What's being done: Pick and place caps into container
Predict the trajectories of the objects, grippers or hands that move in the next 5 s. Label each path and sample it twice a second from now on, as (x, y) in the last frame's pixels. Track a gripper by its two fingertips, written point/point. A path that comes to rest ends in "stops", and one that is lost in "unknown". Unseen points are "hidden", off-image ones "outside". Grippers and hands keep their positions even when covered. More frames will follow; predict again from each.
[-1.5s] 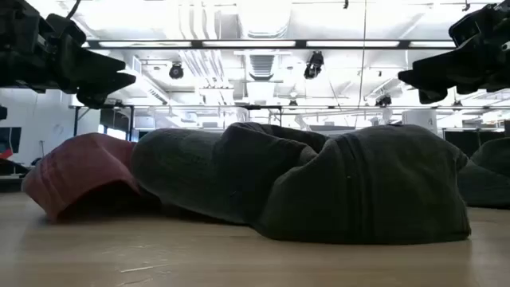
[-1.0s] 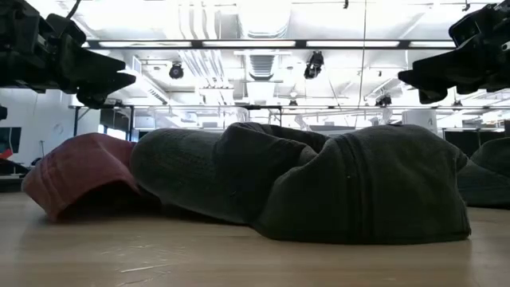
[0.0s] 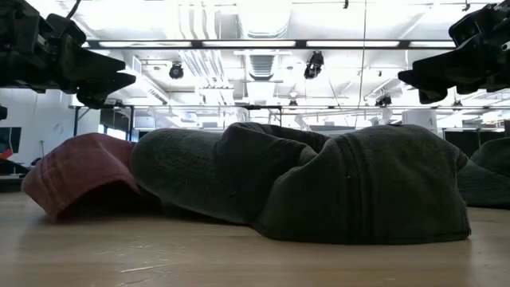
dark green cap: (482, 175) (482, 175) (482, 175) (482, 175) (482, 175) (482, 175) (482, 179) (482, 179) (481, 180) (478, 179) (470, 177)
robot's left gripper: (133, 86)/(124, 75) (133, 85)/(124, 75) (133, 85)/(124, 75) (133, 86)/(124, 75) (131, 31)/(121, 7) (150, 61)/(149, 38) (235, 43)/(235, 18) (325, 95)/(332, 67) (376, 142)/(391, 116) (376, 178)/(394, 155) (388, 171)/(405, 147)
robot's right gripper: (412, 66)/(399, 75) (410, 55)/(399, 71) (410, 71)/(411, 94) (414, 113)/(428, 129) (472, 106)/(499, 114) (497, 124)/outside (495, 161)/outside (495, 168)/outside (498, 195)/outside (489, 186)/(508, 201) (461, 178)/(480, 193)

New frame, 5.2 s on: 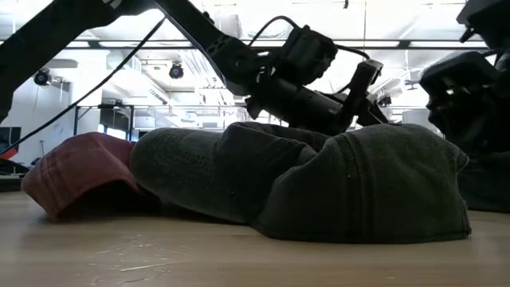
dark green cap: (467, 175) (414, 117) (368, 77) (351, 111) (335, 146) stops
dark green cap: (304, 183) (304, 183) (304, 183) (304, 183) (304, 183) (304, 183) (304, 183) (304, 183) (304, 182) (304, 176) (291, 162)
robot's left gripper: (391, 170)/(408, 145) (384, 113)/(384, 113) outside (308, 71)/(308, 71) (325, 109)/(326, 109) (304, 94)/(314, 91) (278, 63)/(284, 54) (158, 114)/(171, 103) (157, 137)/(175, 116) (202, 110)/(214, 82) (225, 83)/(226, 82)
robot's right gripper: (445, 169)/(462, 185) (424, 102)/(436, 123) outside (410, 4)/(418, 21) (406, 12)/(416, 29) (407, 14)/(416, 32) (431, 42)/(443, 62) (418, 60)/(432, 92) (400, 130)/(422, 164) (382, 156)/(404, 188) (370, 117)/(386, 146)

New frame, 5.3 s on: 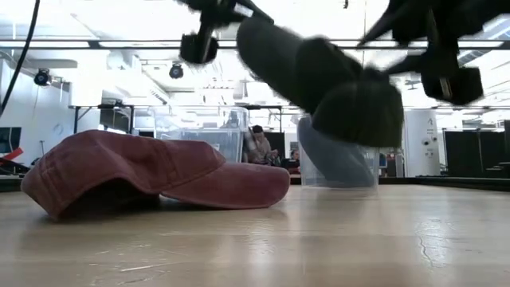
dark green cap: (325, 84) (315, 49) (338, 102) (339, 129) (340, 142) stops
red cap: (151, 175) (151, 175) (151, 175) (151, 175) (151, 175) (151, 175) (151, 175) (151, 175) (139, 175) (149, 162) (161, 54)
robot's left gripper: (269, 19)/(269, 19) (288, 1)/(288, 1) (319, 58)/(319, 58) (328, 84)/(329, 83) (328, 107)/(332, 103) (303, 39)/(312, 25) (195, 61)/(199, 42) (140, 144)/(147, 124) (135, 189)/(143, 178) (167, 172)/(176, 157) (178, 9)/outside
robot's right gripper: (361, 46)/(370, 73) outside/(401, 17) outside/(405, 16) (405, 6)/(407, 25) (405, 14)/(407, 33) (415, 30)/(422, 55) (344, 113)/(357, 138) (280, 147)/(291, 171) (262, 158)/(275, 180) (244, 130)/(253, 149) (234, 19)/(234, 19)

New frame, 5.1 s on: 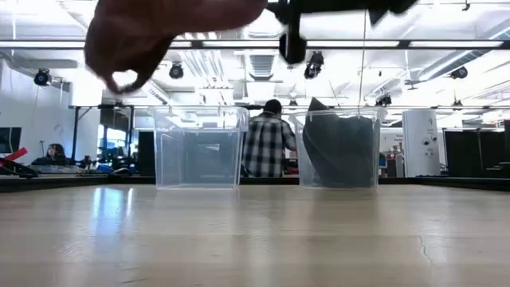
red cap: (163, 28) (177, 71) (191, 114) (202, 149) stops
robot's left gripper: outside outside outside outside outside (183, 19)/outside (147, 47)/(142, 26) (128, 68)/(122, 48) (130, 91)/(125, 75) (134, 95)/(132, 82) (132, 88)/(128, 76)
robot's right gripper: outside (243, 33)/(243, 33) (213, 93)/(216, 96) (231, 83)/(247, 93) outside/(289, 6) outside/(368, 2) (380, 7)/(371, 35) outside/(373, 20) (379, 0)/(369, 27) (376, 10)/(367, 36) (376, 10)/(367, 36)

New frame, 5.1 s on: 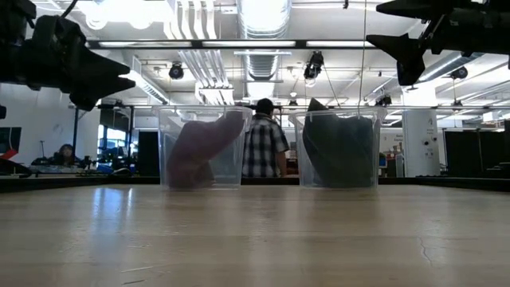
robot's left gripper: (132, 87)/(128, 77) (123, 79)/(109, 67) (123, 80)/(109, 68) (123, 80)/(109, 68) (124, 76)/(109, 63) stops
robot's right gripper: (376, 10)/(367, 36) (376, 12)/(367, 37) (376, 12)/(367, 37) (379, 8)/(369, 34) outside/(399, 22) (422, 54)/(403, 68) (421, 59)/(402, 71) stops

